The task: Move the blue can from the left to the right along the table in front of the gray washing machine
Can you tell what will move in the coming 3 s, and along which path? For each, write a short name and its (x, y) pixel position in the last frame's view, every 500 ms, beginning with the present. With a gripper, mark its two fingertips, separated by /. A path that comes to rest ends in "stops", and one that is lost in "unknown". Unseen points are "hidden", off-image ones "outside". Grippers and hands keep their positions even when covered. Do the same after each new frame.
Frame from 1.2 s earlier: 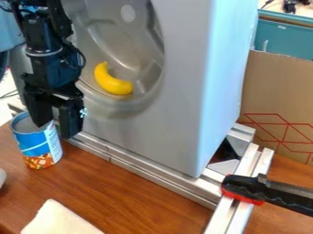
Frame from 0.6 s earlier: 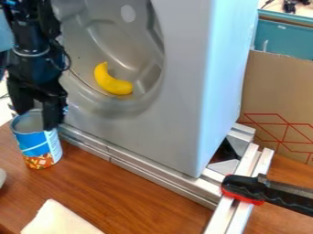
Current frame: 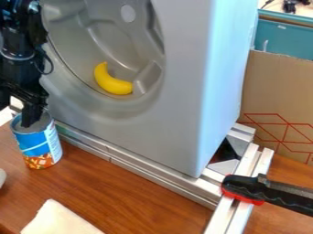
blue soup can: (37, 140) (37, 140) (37, 140) (49, 146) (79, 157) (107, 167) (123, 176)
black robot gripper: (1, 108)/(26, 126) (2, 112)/(27, 129) (12, 114)/(35, 129) (21, 125)/(46, 136) (52, 139)/(78, 149) (78, 147)/(105, 155) (90, 149)/(116, 157)

